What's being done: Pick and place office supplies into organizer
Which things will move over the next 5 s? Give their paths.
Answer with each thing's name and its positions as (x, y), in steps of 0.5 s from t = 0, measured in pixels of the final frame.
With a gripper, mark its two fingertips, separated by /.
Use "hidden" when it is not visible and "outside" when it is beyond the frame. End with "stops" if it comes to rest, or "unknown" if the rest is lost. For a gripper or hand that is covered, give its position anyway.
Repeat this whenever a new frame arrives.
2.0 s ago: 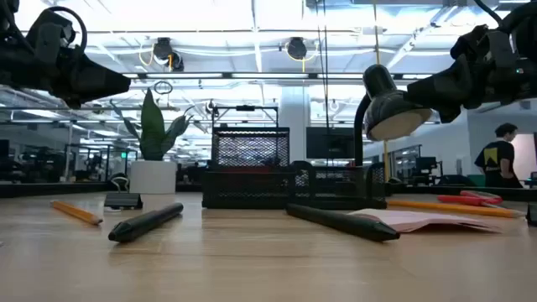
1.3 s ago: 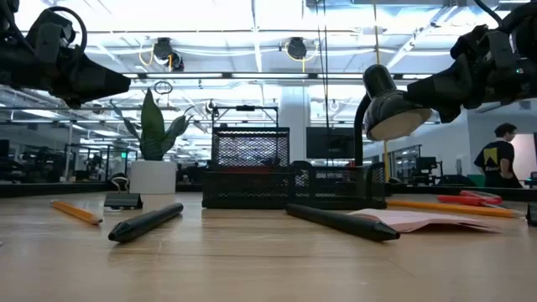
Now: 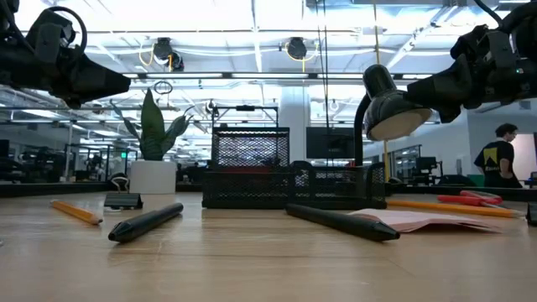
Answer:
right gripper: (404, 96)/(408, 86) (404, 96)/(408, 86) (404, 96)/(408, 86) (404, 96)/(408, 86) (404, 96)/(408, 86) (404, 81)/(409, 70) outside outside outside outside outside

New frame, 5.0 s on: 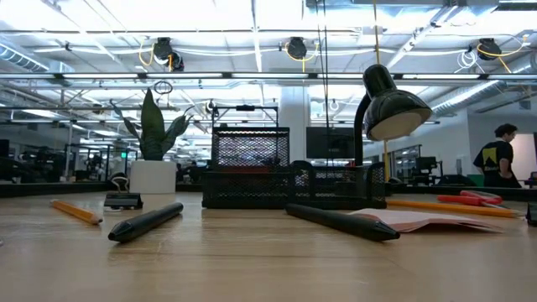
right gripper: outside outside outside (533, 128)/(535, 126) (506, 135)/(523, 134) (498, 141)/(518, 143) (489, 162)/(508, 164) (490, 190)/(509, 192) (496, 195)/(512, 197) (489, 188)/(504, 189) (487, 185)/(500, 186)

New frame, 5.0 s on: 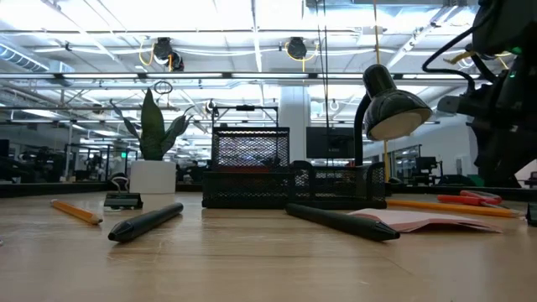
right gripper: (487, 185)/(500, 186) (475, 175)/(488, 180) (488, 180)/(499, 179) (489, 184)/(508, 185) (489, 187)/(510, 188) (489, 190)/(512, 192) (487, 194)/(506, 195) (489, 199)/(509, 200) (487, 200)/(506, 202) stops

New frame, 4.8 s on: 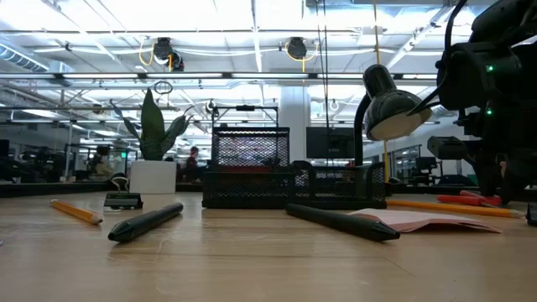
red-handled scissors: (478, 200) (478, 200) (478, 200) (478, 200) (479, 200) (479, 200) (480, 200) (482, 200) (471, 178) (460, 157) (440, 112)
right gripper: (487, 201)/(505, 204) (487, 201)/(504, 204) (487, 201)/(504, 204) (487, 201)/(502, 203) (488, 201)/(500, 202) (490, 200)/(498, 202) (491, 200)/(497, 201) (491, 199)/(497, 200) (464, 184)/(470, 182) (438, 170)/(444, 164) (405, 130)/(411, 121)

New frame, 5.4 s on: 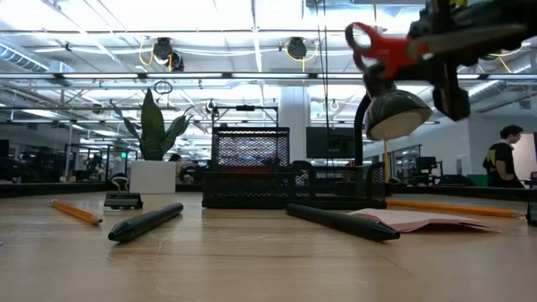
red-handled scissors: (413, 48) (394, 2) (474, 2) hidden hidden hidden hidden hidden (341, 10) (326, 10) (324, 22)
right gripper: (372, 69)/(378, 57) (354, 2)/(361, 0) outside outside outside outside outside outside (348, 2)/(351, 0) outside (322, 6)/(325, 1)

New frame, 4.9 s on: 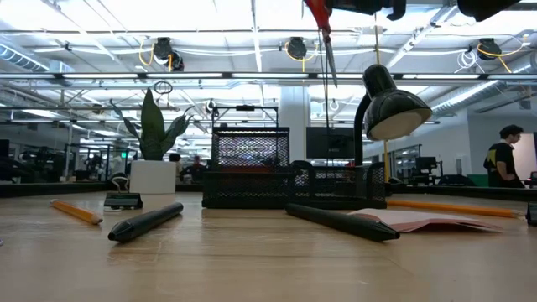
red-handled scissors: (324, 21) (326, 29) (320, 22) (314, 15) (311, 11) (309, 10) (306, 9) (289, 8) (261, 8) (248, 7) (245, 5)
right gripper: (321, 4)/(325, 0) (323, 11)/(327, 5) (318, 10)/(322, 4) (313, 9)/(317, 2) (310, 8)/(314, 2) (307, 7)/(312, 2) (305, 6)/(310, 2) (288, 5)/(293, 1) (261, 4)/(266, 0) (250, 2)/(254, 0) (248, 1)/(253, 0)

